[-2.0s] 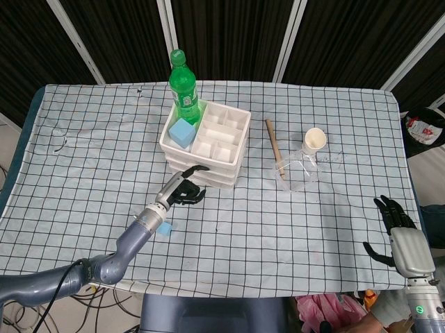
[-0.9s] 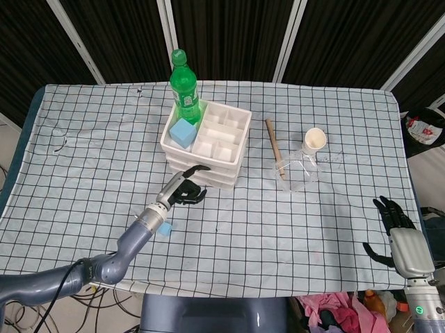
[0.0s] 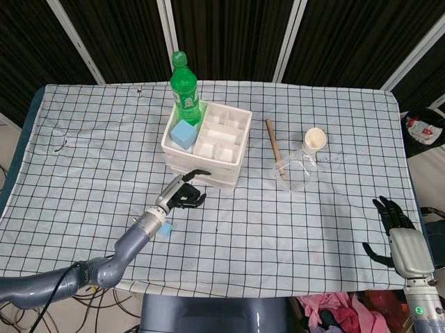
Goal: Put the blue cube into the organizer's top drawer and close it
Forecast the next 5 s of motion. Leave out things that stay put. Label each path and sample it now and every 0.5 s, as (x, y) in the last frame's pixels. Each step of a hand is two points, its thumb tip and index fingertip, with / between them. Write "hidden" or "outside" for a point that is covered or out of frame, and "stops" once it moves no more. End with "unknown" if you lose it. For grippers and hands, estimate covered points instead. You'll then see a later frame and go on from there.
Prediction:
clear plastic organizer drawer: (205, 149) (204, 153) (204, 153) (204, 153) (204, 153) (204, 153) (201, 163) (200, 168) stops
left robot hand: (205, 194)/(211, 173) (200, 198)/(207, 178) (188, 207)/(194, 180) (182, 205)/(193, 179) (178, 189)/(188, 164) (177, 184)/(185, 167) (174, 190)/(181, 179) (175, 199)/(183, 179) (162, 208)/(171, 177) (122, 221)/(129, 196) (115, 228)/(124, 207)

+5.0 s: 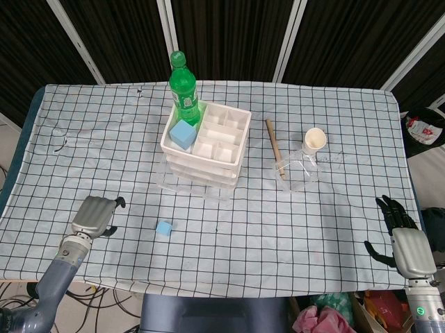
small blue cube: (164, 228) (164, 228) (165, 227) (167, 225) (176, 216) (190, 195) (194, 174) (189, 180) (193, 180) stops
left robot hand: (115, 228)/(124, 207) (137, 231)/(145, 212) (155, 233)/(162, 216) (162, 230)/(169, 217) (170, 221)/(178, 208) (182, 200)/(191, 186) (190, 180)/(196, 163) (189, 187)/(193, 169) (186, 195)/(187, 192) (178, 207)/(180, 203) (180, 219)/(181, 215)

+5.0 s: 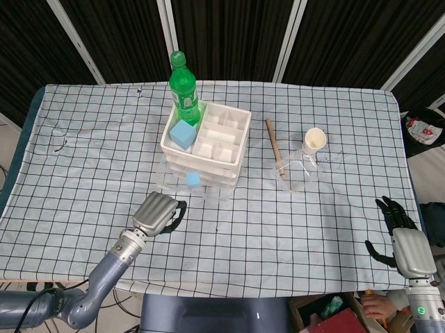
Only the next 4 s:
small blue cube: (193, 180) (193, 180) (193, 179) (196, 173) (197, 167) (200, 160) hidden hidden hidden
clear plastic organizer drawer: (200, 169) (200, 169) (200, 168) (201, 162) (202, 156) (204, 148) (205, 144) stops
left robot hand: (180, 219)/(181, 215) (184, 215)/(186, 211) (195, 213)/(197, 209) (200, 206)/(202, 202) (200, 198)/(202, 194) (200, 189)/(202, 185) (202, 185)/(204, 181) (188, 189)/(189, 185) (115, 221)/(125, 173)

